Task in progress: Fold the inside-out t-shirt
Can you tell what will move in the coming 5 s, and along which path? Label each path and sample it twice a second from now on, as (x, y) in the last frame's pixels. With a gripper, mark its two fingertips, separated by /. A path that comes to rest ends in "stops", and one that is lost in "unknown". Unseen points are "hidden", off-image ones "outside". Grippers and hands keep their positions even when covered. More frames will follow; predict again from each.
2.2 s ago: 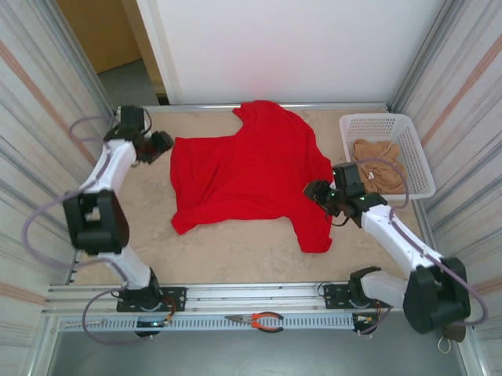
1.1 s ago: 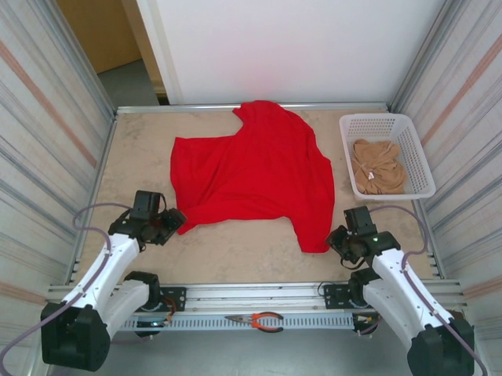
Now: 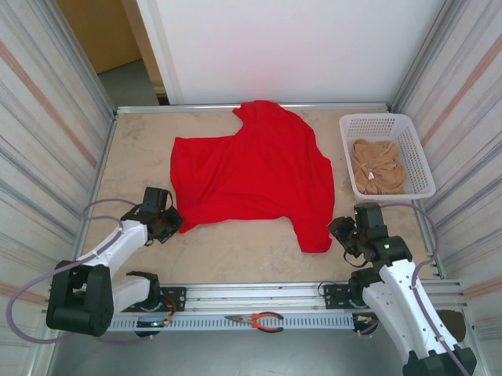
red t-shirt: (257, 174) (261, 167) (260, 168) (259, 169) (257, 156) (255, 155) (246, 156) (253, 132) (261, 103) (255, 145) (251, 171)
robot's left gripper: (178, 225)/(178, 225) (176, 180)/(176, 180) (174, 191)/(174, 191) (172, 190)/(173, 189) (153, 156)/(154, 156) (151, 155)/(151, 155) (136, 120)/(136, 120) (177, 101)/(178, 101) (139, 33)/(139, 32) (165, 183)/(165, 183) (161, 208)/(161, 207)
robot's right gripper: (332, 227)/(340, 236) (327, 237)/(336, 246) (328, 242)/(331, 246) (328, 242)/(328, 242) (352, 182)/(352, 182) (356, 183)/(356, 183) (380, 138)/(380, 138) (335, 101)/(335, 101) (371, 34)/(371, 34) (320, 200)/(320, 200) (328, 233)/(328, 233)

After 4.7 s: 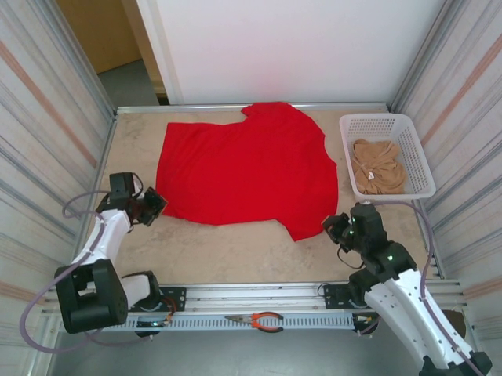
red t-shirt: (251, 169) (250, 172) (250, 172) (249, 167) (248, 163) stops
robot's left gripper: (165, 204)/(166, 204) (159, 212)/(159, 212) (156, 216)/(156, 215) (157, 193)/(157, 193) (158, 183)/(158, 183) (153, 168)/(163, 158) (163, 173)/(174, 164) (167, 180)/(177, 170) (169, 179)/(179, 169) (163, 198)/(173, 186) (164, 219)/(174, 207)
robot's right gripper: (324, 222)/(324, 222) (332, 234)/(332, 234) (334, 223)/(334, 223) (332, 187)/(332, 187) (323, 150)/(323, 150) (307, 148)/(316, 157) (296, 177)/(306, 184) (295, 177)/(295, 177) (270, 135)/(278, 141) (312, 170)/(324, 180) (319, 184)/(331, 195)

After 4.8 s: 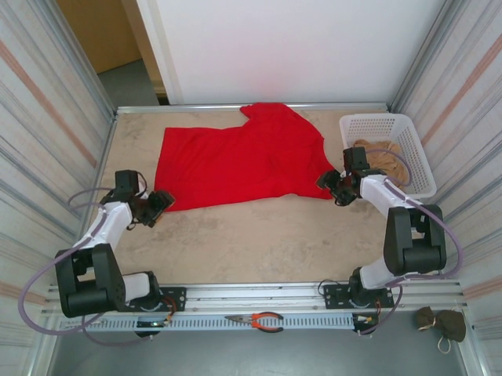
red t-shirt: (246, 160) (246, 160) (246, 160) (246, 160) (246, 164) (248, 174) (250, 184) (251, 188) stops
white laundry basket: (386, 156) (386, 155) (386, 154) (386, 154) (388, 154) (389, 154) (389, 154) (389, 154) (389, 140) (388, 129) (388, 127)
robot's left gripper: (162, 215)/(173, 203) (164, 218)/(174, 206) (160, 208)/(170, 196) (163, 214)/(172, 203) (157, 203)/(157, 202) (157, 225)/(157, 225) (144, 221)/(153, 206) (145, 203)/(156, 190) (152, 205)/(162, 193) (153, 188)/(165, 177) (165, 154)/(179, 150)
robot's right gripper: (320, 185)/(333, 196) (319, 185)/(332, 195) (316, 183)/(330, 192) (315, 190)/(324, 197) (327, 196)/(327, 196) (330, 225)/(330, 225) (328, 212)/(342, 221) (355, 201)/(371, 219) (364, 174)/(376, 193) (352, 150)/(363, 166) (301, 175)/(314, 183)

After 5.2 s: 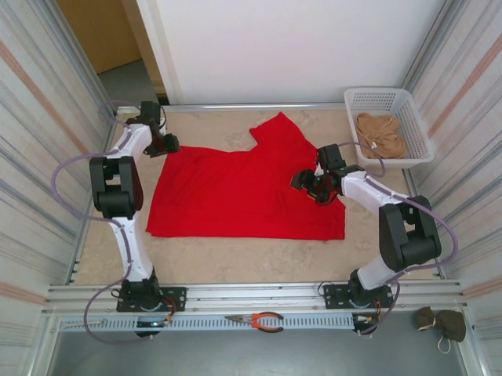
red t-shirt: (251, 188) (251, 188) (253, 190) (255, 193) (256, 193) (255, 194) (252, 198) stops
robot's left gripper: (163, 153)/(175, 150) (166, 156)/(176, 155) (169, 154)/(170, 154) (161, 154)/(168, 152) (175, 151)/(184, 149) (179, 150)/(179, 150) (158, 153)/(158, 152) (160, 153)/(161, 153) (167, 159)/(167, 159) stops
robot's right gripper: (294, 185)/(308, 193) (293, 196)/(307, 204) (296, 204)/(310, 213) (300, 210)/(314, 220) (300, 210)/(314, 220) (301, 210)/(316, 220) (302, 211)/(316, 221) (297, 138)/(311, 148) (287, 117)/(300, 123) (284, 123)/(298, 127) (274, 124)/(287, 127)

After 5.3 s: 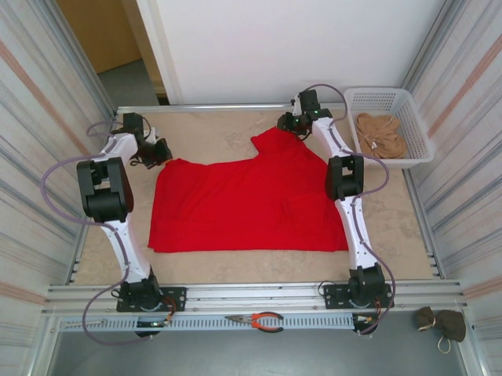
red t-shirt: (252, 200) (252, 199) (253, 197) (248, 197) (244, 204) (245, 211) stops
robot's left gripper: (172, 158)/(172, 158) (168, 151)/(168, 151) (163, 148)/(163, 148) (154, 151)/(154, 151) (151, 154)/(151, 154) (150, 185)/(150, 184) (144, 197)/(149, 186) (164, 172)/(173, 163) (169, 182)/(178, 174) (170, 185)/(178, 177) (170, 186)/(178, 178)
robot's right gripper: (279, 126)/(285, 128) (289, 128)/(289, 128) (297, 109)/(297, 109) (306, 127)/(306, 127) (315, 151)/(315, 151) (316, 186)/(316, 186) (314, 194)/(327, 201) (294, 180)/(307, 184) (286, 191)/(292, 192) (287, 192)/(287, 192) (279, 234)/(292, 234)

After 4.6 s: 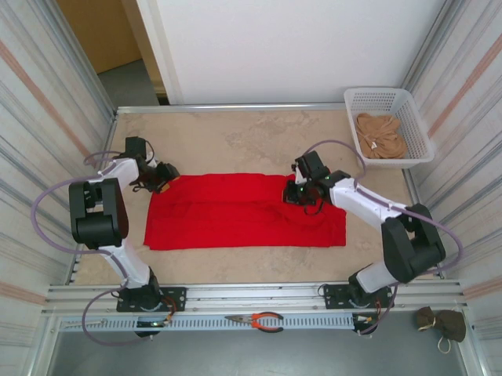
robot's left gripper: (170, 185)/(178, 178) (170, 186)/(178, 178) (169, 185)/(178, 178) (169, 185)/(177, 177) (159, 176)/(167, 168) (163, 175)/(171, 167) (163, 177)/(171, 170) (163, 179)/(171, 171) (160, 189)/(168, 181) stops
robot's right gripper: (285, 198)/(285, 198) (288, 223)/(301, 225) (313, 211)/(326, 217) (318, 216)/(318, 216) (330, 221)/(337, 226) (302, 199)/(302, 200) (297, 221)/(297, 221) (300, 233)/(300, 233) (322, 183)/(338, 196) (321, 195)/(337, 209) (310, 202)/(323, 210)

